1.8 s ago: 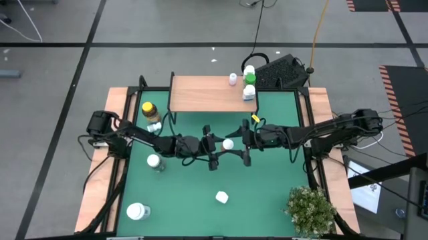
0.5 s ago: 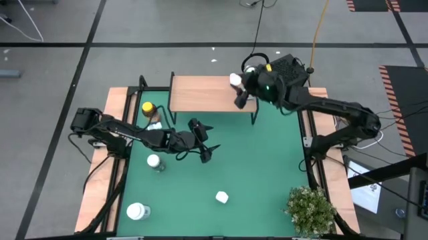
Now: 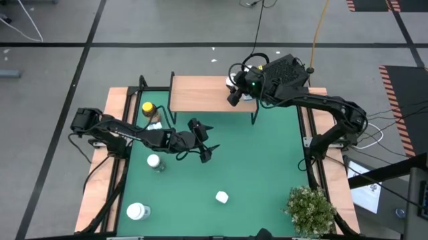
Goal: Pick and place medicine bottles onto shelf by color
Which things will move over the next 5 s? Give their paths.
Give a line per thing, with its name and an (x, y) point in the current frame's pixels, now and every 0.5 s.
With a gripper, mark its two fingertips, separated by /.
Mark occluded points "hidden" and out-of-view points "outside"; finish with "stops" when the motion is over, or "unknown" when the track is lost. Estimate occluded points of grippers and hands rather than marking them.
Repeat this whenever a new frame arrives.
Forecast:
robot's left gripper: (213, 128)/(220, 144) (213, 128)/(220, 144) (213, 128)/(220, 144) (213, 128)/(220, 144) (213, 128)/(219, 144) (211, 129)/(218, 145) (211, 127)/(219, 143) (211, 127)/(219, 143) (206, 132)/(212, 148) (214, 170)/(209, 188) (222, 187)/(213, 203)
robot's right gripper: (227, 84)/(233, 77) (226, 89)/(231, 81) (228, 89)/(233, 82) (227, 90)/(233, 81) (227, 90)/(232, 79) (229, 107)/(231, 100) (231, 98)/(232, 94) (230, 97)/(231, 94) (221, 133)/(222, 127) (228, 181)/(225, 168) (226, 172)/(225, 160)

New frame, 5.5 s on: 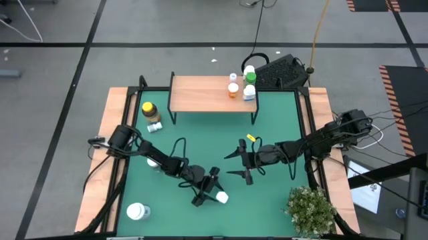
white bottle with blue label: (222, 197) (224, 181) (225, 167) (226, 161) (226, 159) (227, 151) (228, 136) (230, 121) (232, 107) (232, 101) (232, 101)
robot's left gripper: (224, 192)/(218, 201) (226, 181)/(224, 188) (224, 161)/(225, 169) (225, 156)/(226, 163) (224, 154)/(226, 164) (222, 147)/(225, 162) stops
robot's right gripper: (226, 172)/(224, 159) (226, 172)/(224, 159) (227, 170)/(225, 158) (226, 166)/(225, 155) (225, 161)/(226, 153) (227, 156)/(228, 148) (227, 138)/(228, 130) (228, 118)/(230, 110) (232, 98)/(235, 90) (228, 103)/(231, 95) (228, 103)/(231, 96)

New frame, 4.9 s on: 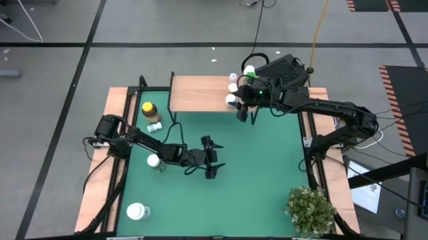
robot's left gripper: (224, 147)/(226, 163) (224, 147)/(226, 163) (224, 147)/(226, 163) (224, 147)/(226, 163) (221, 144)/(224, 159) (217, 144)/(221, 159) (178, 128)/(189, 140) (150, 111)/(163, 120) (136, 102)/(150, 108) (139, 103)/(153, 109) (144, 104)/(154, 109)
robot's right gripper: (228, 102)/(231, 95) (230, 102)/(233, 93) (231, 100)/(234, 91) (231, 101)/(233, 91) (226, 116)/(227, 104) (222, 139)/(222, 126) (226, 155)/(225, 141) (225, 149)/(225, 136) stops

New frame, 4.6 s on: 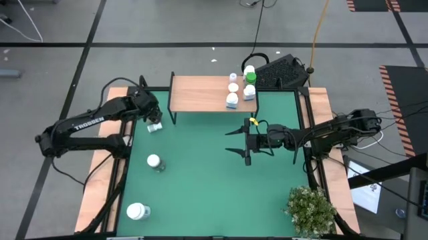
brown bottle with yellow cap: hidden hidden hidden hidden (151, 112) (149, 112) (145, 107) (165, 118) (193, 149) (200, 157) (201, 157)
robot's left gripper: (140, 105)/(154, 111) (145, 104)/(154, 108) (146, 105)/(153, 108) (143, 104)/(155, 109) (141, 100)/(153, 105) (144, 102)/(152, 106) (136, 97)/(145, 101) (155, 104)/(161, 110) (191, 135)/(195, 144) (201, 145)/(205, 154) (200, 143)/(206, 158)

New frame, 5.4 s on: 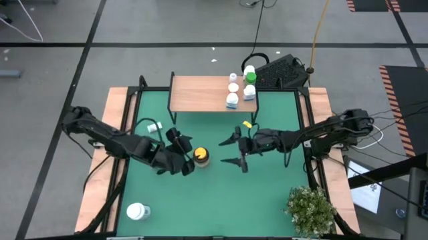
brown bottle with yellow cap: (201, 157) (201, 157) (201, 157) (201, 157) (201, 157) (203, 156) (207, 156) (210, 134) (213, 84) (212, 73) (215, 75)
robot's left gripper: (192, 138)/(200, 154) (185, 152)/(192, 168) (186, 151)/(192, 166) (187, 149)/(193, 164) stops
robot's right gripper: (221, 159)/(219, 145) (203, 168)/(202, 154) (196, 160)/(196, 146) (199, 158)/(200, 144) (198, 159)/(198, 149) (200, 158)/(200, 148) (203, 159)/(202, 149) (210, 147)/(208, 136) (213, 78)/(216, 66) (207, 72)/(210, 63) (211, 73)/(214, 64)

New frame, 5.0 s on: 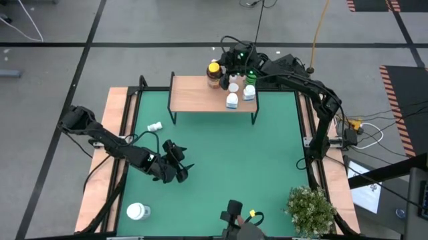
robot's left gripper: (187, 149)/(194, 164) (187, 149)/(194, 164) (188, 149)/(195, 164) (187, 149)/(194, 164) (187, 151)/(194, 165) (188, 148)/(196, 161) (187, 145)/(196, 159) (184, 142)/(193, 154) (189, 144)/(196, 155) (187, 146)/(191, 155) (170, 156)/(173, 164)
robot's right gripper: (211, 73)/(214, 64) (213, 70)/(217, 61) (212, 74)/(216, 64) (211, 81)/(213, 69) (225, 124)/(225, 111) (242, 150)/(241, 138) (248, 154)/(246, 142) (245, 152)/(244, 140) (231, 157)/(229, 146) (224, 162)/(222, 151) (225, 162)/(223, 151)

